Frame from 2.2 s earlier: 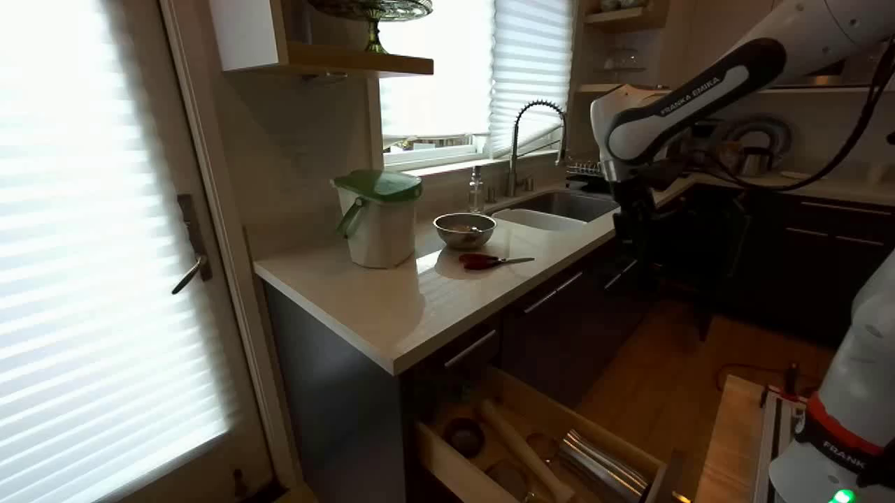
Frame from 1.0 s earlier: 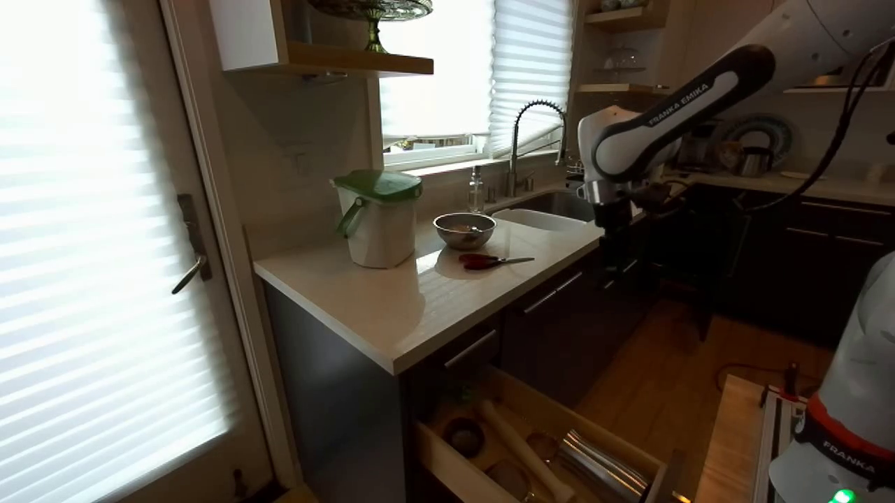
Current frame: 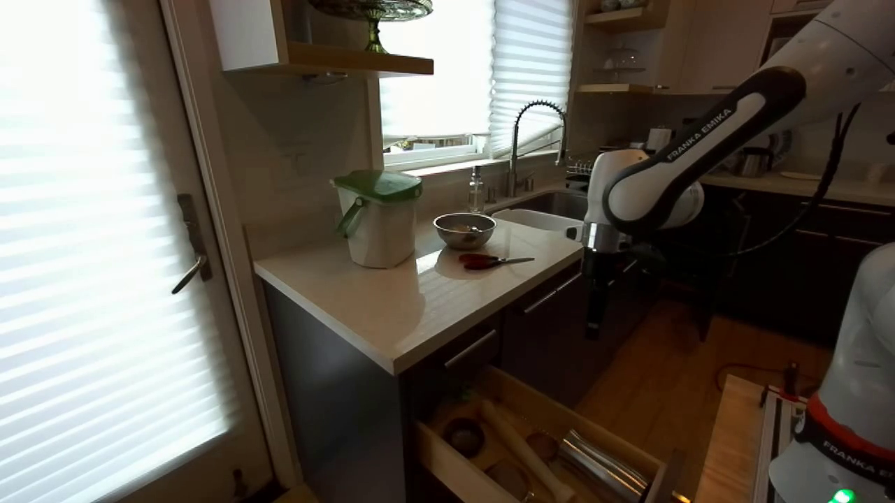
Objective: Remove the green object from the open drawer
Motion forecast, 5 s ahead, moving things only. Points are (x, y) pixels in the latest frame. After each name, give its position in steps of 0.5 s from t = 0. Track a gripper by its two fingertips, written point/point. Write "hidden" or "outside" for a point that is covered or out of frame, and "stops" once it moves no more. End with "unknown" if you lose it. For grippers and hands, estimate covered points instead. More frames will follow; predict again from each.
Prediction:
gripper: (593, 321)/(591, 338) (588, 336)/(587, 352) (566, 377)/(559, 387) (537, 378)/(523, 390) (520, 380)/(500, 393) (515, 379)/(495, 393) (497, 375)/(477, 388) (501, 377)/(480, 391) (500, 387)/(480, 401) (496, 379)/(476, 392) (494, 370)/(473, 383)

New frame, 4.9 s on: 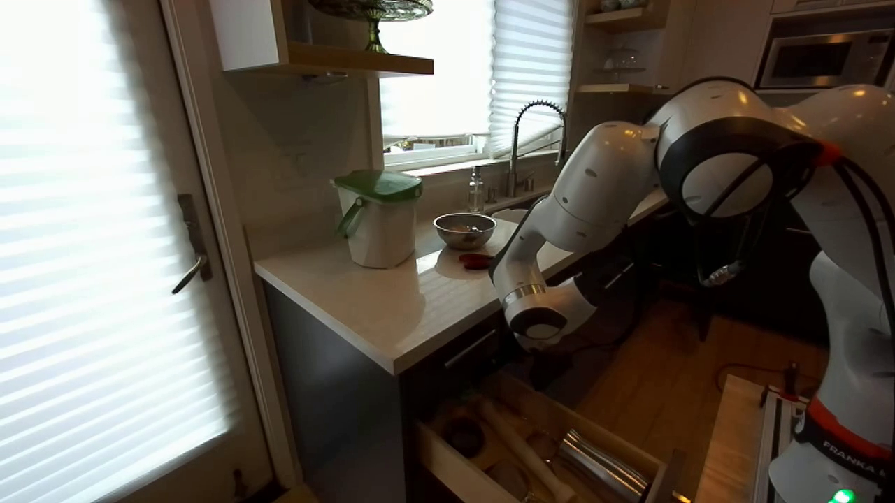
gripper: (495, 367)/(474, 380) (496, 384)/(474, 397) (493, 381)/(470, 394) (486, 382)/(464, 396) (483, 378)/(461, 391) (481, 380)/(459, 394) (483, 381)/(461, 396) (488, 384)/(466, 400) (491, 390)/(467, 405) (482, 390)/(455, 403) (486, 395)/(458, 407)

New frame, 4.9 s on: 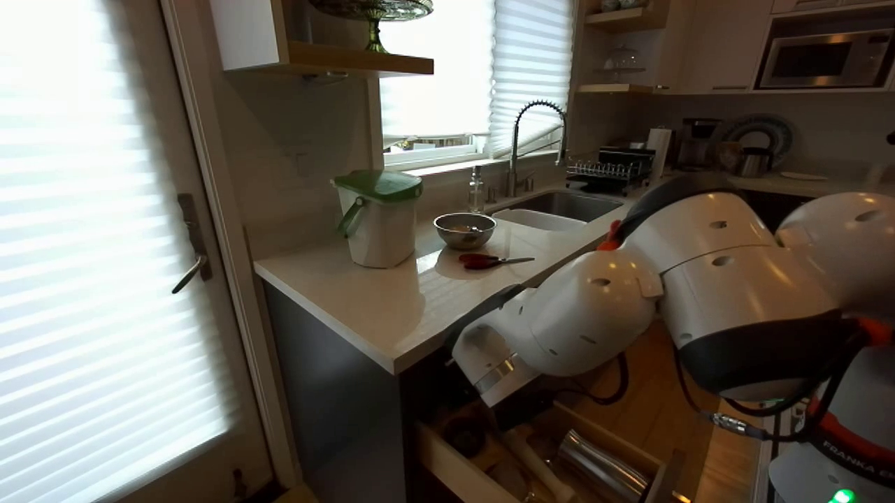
small green potted plant: hidden hidden hidden hidden hidden hidden (463, 409) (476, 403) (483, 399) (492, 403) (491, 394)
gripper: (484, 393)/(456, 405) (484, 392)/(456, 403) (479, 390)/(452, 401) (477, 389)/(451, 400) (468, 391)/(454, 398) (472, 392)/(458, 398) (480, 404)/(467, 409) (488, 407)/(474, 412) (493, 399)/(480, 402) (500, 403)/(490, 405) (499, 402)/(493, 402)

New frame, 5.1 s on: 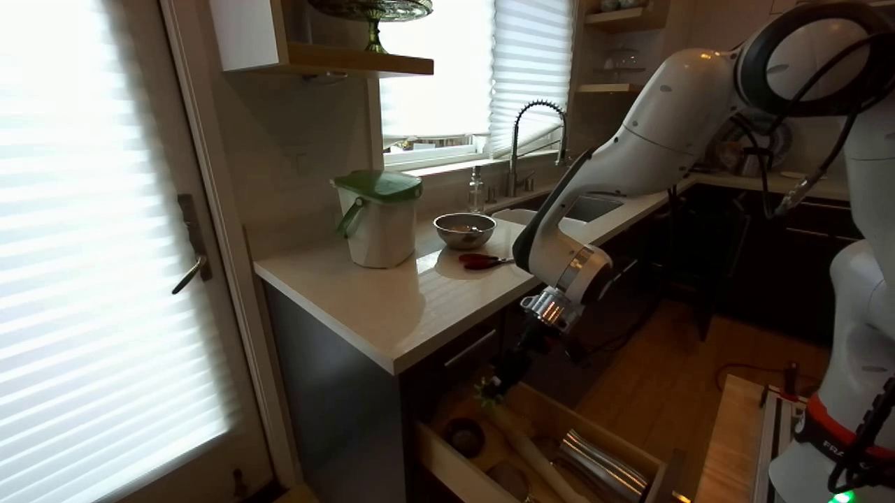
small green potted plant: (489, 390) (475, 354) (467, 315) (456, 282) (448, 263) (470, 238) (487, 218) (493, 206) (492, 214) (486, 220) (484, 233)
gripper: (496, 397)/(490, 396) (480, 368)/(478, 361) (466, 330)/(468, 320) (454, 294)/(458, 283) (441, 273)/(439, 268) (467, 241)/(463, 239) (493, 223)/(488, 226) (497, 205)/(490, 210) (495, 215)/(488, 220) (489, 221)/(482, 226) (489, 231)/(481, 238)

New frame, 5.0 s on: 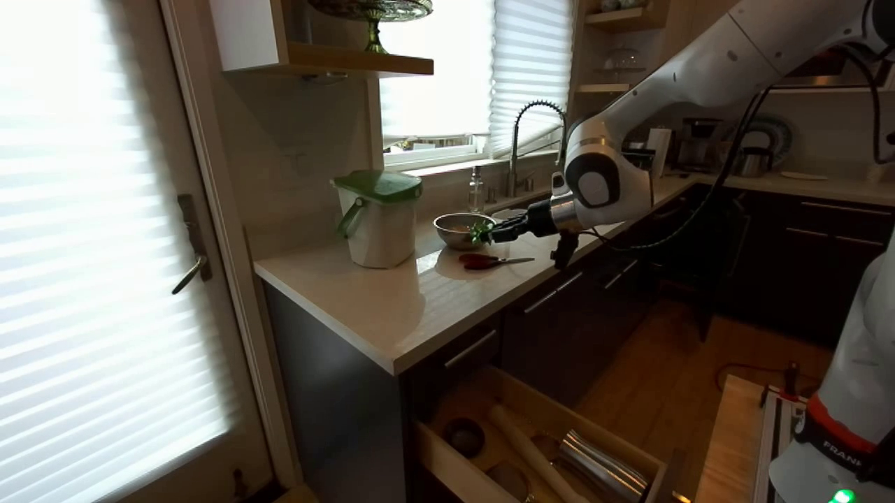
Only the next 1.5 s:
small green potted plant: (484, 233) (476, 260) (470, 275) (465, 277)
gripper: (489, 231)/(481, 238) (482, 258)/(475, 266) (475, 276)/(468, 285) (475, 270)/(465, 286)

